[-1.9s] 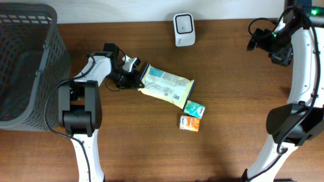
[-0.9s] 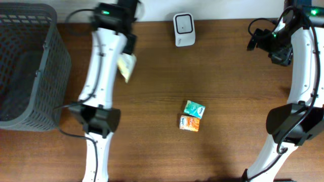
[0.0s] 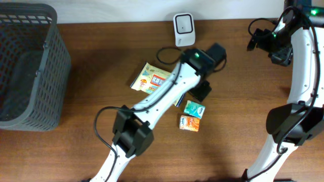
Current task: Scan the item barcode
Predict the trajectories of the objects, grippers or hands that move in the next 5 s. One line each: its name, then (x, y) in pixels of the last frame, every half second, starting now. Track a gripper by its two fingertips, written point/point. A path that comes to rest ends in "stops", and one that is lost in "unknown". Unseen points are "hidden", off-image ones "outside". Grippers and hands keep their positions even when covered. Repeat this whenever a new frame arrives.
robot's left gripper: (179, 80)/(198, 95) (146, 62)/(169, 71) (116, 61)/(141, 63) (120, 70)/(144, 71) (121, 73)/(144, 75) (120, 73)/(143, 75) (111, 70)/(134, 68) (99, 70)/(122, 66) (97, 71)/(121, 67) stops
robot's right gripper: (248, 49)/(272, 61) (248, 49)/(272, 61) (248, 49)/(272, 61) (248, 49)/(272, 61) (248, 49)/(272, 61) (248, 49)/(272, 60) (217, 42)/(237, 48) (161, 78)/(177, 67) (156, 95)/(168, 79) (158, 92)/(169, 76) (163, 91)/(175, 75)

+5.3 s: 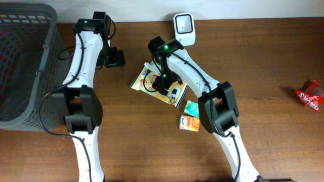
yellow snack bag: (160, 84) (157, 83) (160, 72) (173, 39) (183, 11) (183, 12) (220, 13) (253, 37) (283, 66) (292, 76) (290, 73)
robot's left gripper: (97, 72)/(120, 67) (97, 72)/(120, 67) (97, 72)/(120, 67) (97, 72)/(120, 67) (97, 71)/(121, 67) (97, 70)/(121, 66) (97, 70)/(121, 66) (100, 71)/(123, 66) (100, 72)/(123, 67) (102, 73)/(125, 68) (137, 77)/(158, 77)
robot's right gripper: (162, 94)/(174, 78) (161, 92)/(168, 81) (163, 83)/(163, 83) (182, 39)/(183, 39) (190, 3)/(190, 3) (188, 12)/(188, 12) (213, 8)/(213, 8) (316, 58)/(316, 58) (310, 84)/outside (308, 60)/outside (256, 41)/(272, 56)

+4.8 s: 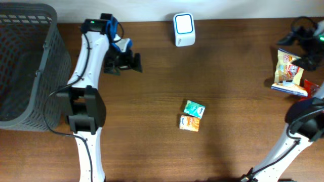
robot's left gripper: (122, 74)/(143, 71) (150, 82)/(171, 86) (142, 89)/(165, 92) (144, 107)/(166, 111) (156, 106)/(177, 111) (164, 110)/(186, 120) (176, 114)/(189, 122) (178, 110)/(191, 117) (181, 116)/(189, 120) (185, 119)/(185, 119) (178, 117)/(197, 128)
robot's right gripper: (274, 43)/(289, 61) (250, 42)/(267, 56) stops

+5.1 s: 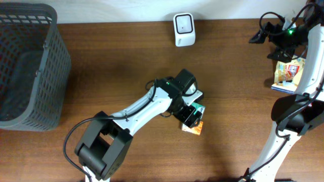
orange tissue pack: (192, 126) (192, 127) (192, 128) (188, 112) (181, 90) (169, 74) (168, 75) (169, 75) (172, 76) (176, 77) (176, 77)
robot's left gripper: (180, 113)/(197, 125) (191, 115)/(200, 129) (193, 121)/(196, 128) (193, 124)/(193, 124) (176, 81)/(176, 81) (168, 68)/(168, 68) (157, 72)/(163, 71) (156, 62)/(156, 62) (169, 79)/(169, 79) (169, 78)/(169, 78) (173, 73)/(173, 73)

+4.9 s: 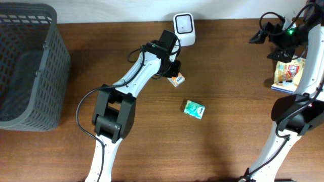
orange tissue pack: (176, 77) (175, 77) (173, 77) (174, 75) (175, 75) (174, 75) (169, 74) stops
robot's left gripper: (173, 73)/(173, 73) (172, 76)/(172, 76) (168, 77)/(168, 77) (156, 78)/(156, 78) (163, 68)/(163, 68) (175, 71)/(175, 71) (164, 74)/(164, 74) (156, 77)/(156, 77) (152, 75)/(152, 75) (125, 55)/(149, 57) (116, 54)/(140, 55)
robot's right gripper: (250, 42)/(267, 56) (250, 42)/(267, 56) (250, 42)/(267, 56) (250, 42)/(267, 56) (250, 42)/(267, 56) (250, 42)/(267, 56) (250, 42)/(267, 56) (250, 42)/(267, 56) (250, 42)/(267, 56) (251, 38)/(268, 53) (192, 54)/(210, 60)

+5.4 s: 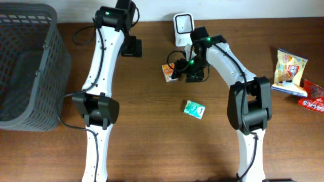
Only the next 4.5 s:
orange tissue pack: (170, 72) (170, 72) (170, 72) hidden hidden hidden hidden (191, 76) stops
robot's left gripper: (111, 55)/(135, 55) (109, 55)/(134, 55) (109, 55)/(134, 55) (109, 55)/(134, 55) (109, 55)/(134, 54) (109, 55)/(134, 55) (109, 55)/(134, 55) (109, 55)/(134, 55) (114, 56)/(138, 56) (137, 66)/(157, 66)
robot's right gripper: (173, 77)/(186, 80) (171, 67)/(180, 69) (173, 73)/(177, 73) (187, 75)/(187, 75) (197, 69)/(197, 69) (196, 73)/(196, 73) (188, 79)/(192, 78) (179, 63)/(200, 60) (230, 44)/(252, 54) (246, 44)/(267, 55)

